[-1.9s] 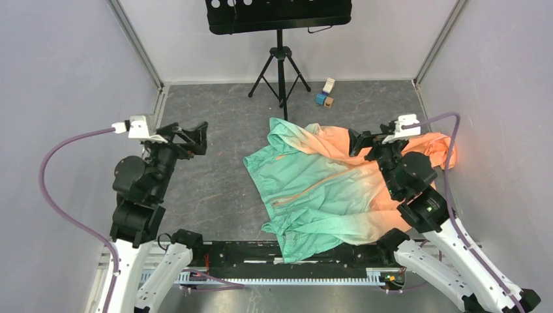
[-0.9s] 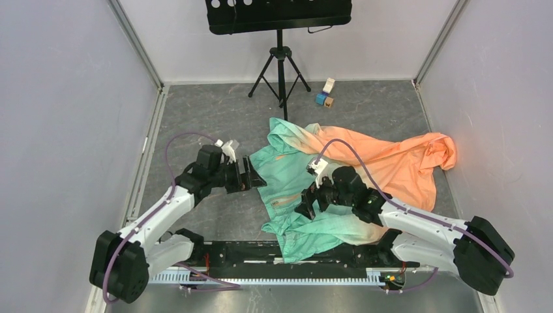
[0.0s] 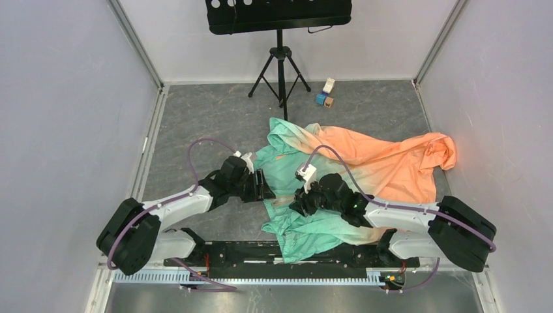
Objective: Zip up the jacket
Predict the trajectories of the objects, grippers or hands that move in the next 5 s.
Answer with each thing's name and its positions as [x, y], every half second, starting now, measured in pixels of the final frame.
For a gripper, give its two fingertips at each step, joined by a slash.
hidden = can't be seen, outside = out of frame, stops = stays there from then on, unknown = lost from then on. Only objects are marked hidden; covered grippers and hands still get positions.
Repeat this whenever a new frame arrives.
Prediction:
robot's left gripper: [265, 198]/[275, 196] [270, 189]/[271, 189] [271, 185]/[271, 185] [272, 183]/[272, 183] [272, 182]/[272, 182] [272, 182]/[272, 182] [262, 179]/[275, 174] [263, 193]/[271, 187] [279, 195]/[282, 191] [276, 191]/[281, 182] [280, 190]/[284, 184]
robot's right gripper: [289, 206]/[294, 199] [288, 204]/[291, 199] [283, 196]/[291, 184] [276, 204]/[286, 195] [278, 210]/[286, 200] [280, 205]/[280, 205] [281, 197]/[281, 197] [289, 193]/[289, 193] [284, 191]/[284, 191] stops

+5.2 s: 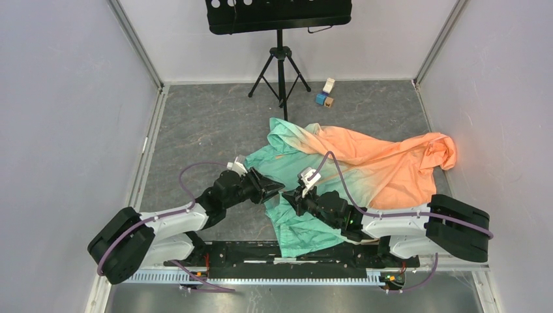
robot's left gripper: [282, 188]/[284, 185] [282, 191]/[282, 191] [284, 202]/[284, 202] [285, 205]/[285, 205] [281, 201]/[282, 209] [282, 200]/[283, 208] [285, 202]/[285, 206] [284, 205]/[284, 205] [279, 211]/[279, 211] stops
robot's right gripper: [283, 193]/[283, 193] [287, 196]/[292, 189] [289, 209]/[290, 196] [286, 208]/[285, 201] [286, 202]/[286, 202] [286, 202]/[286, 202] [285, 204]/[285, 204] [286, 200]/[289, 186] [276, 182]/[281, 171] [270, 198]/[272, 183] [270, 186]/[270, 186]

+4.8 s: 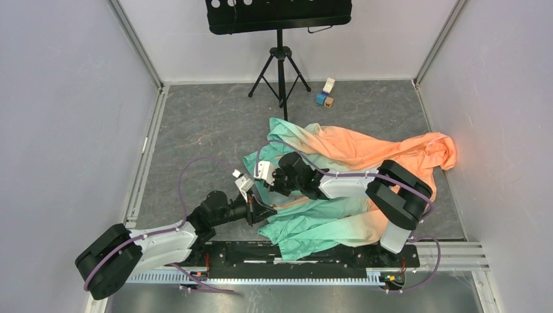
robot's right gripper: [270, 188]/[271, 185] [278, 183]/[278, 183] [281, 193]/[281, 193] [282, 197]/[282, 197] stops

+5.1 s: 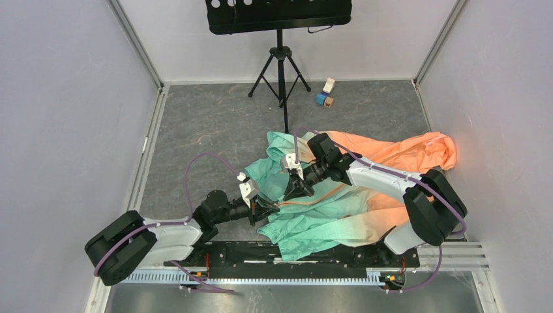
robot's left gripper: [280, 209]/[280, 209] [279, 210]/[279, 210] [280, 208]/[280, 208] [279, 209]/[279, 209] [279, 209]/[279, 209] [280, 209]/[280, 209] [279, 211]/[279, 211] [275, 199]/[280, 209] [267, 193]/[272, 195] stops

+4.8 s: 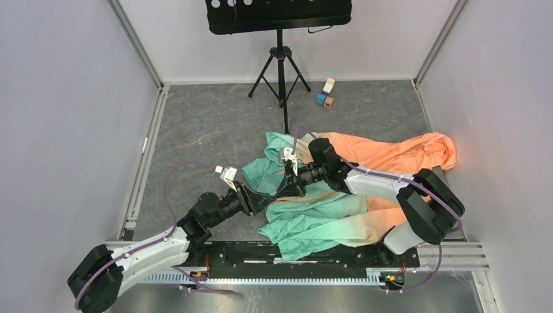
robot's left gripper: [270, 195]/[275, 197] [272, 194]/[275, 195] [273, 193]/[273, 193] [269, 192]/[269, 192] [267, 193]/[267, 193] [265, 194]/[265, 194] stops
robot's right gripper: [275, 196]/[275, 196] [275, 196]/[275, 196] [277, 195]/[277, 190] [289, 207]/[295, 188] [276, 217]/[284, 197] [265, 210]/[274, 195] [260, 212]/[269, 195] [258, 210]/[267, 193] [255, 206]/[266, 189] [259, 204]/[271, 188] [264, 204]/[279, 187]

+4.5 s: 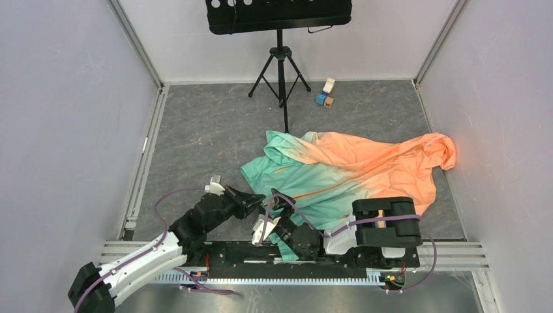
robot's right gripper: [259, 204]/[271, 188] [264, 204]/[279, 187] [269, 204]/[282, 189] [272, 212]/[278, 200] [276, 213]/[280, 207] [273, 212]/[275, 208] [271, 210]/[271, 208] [275, 207]/[275, 207] [271, 207]/[271, 207] stops

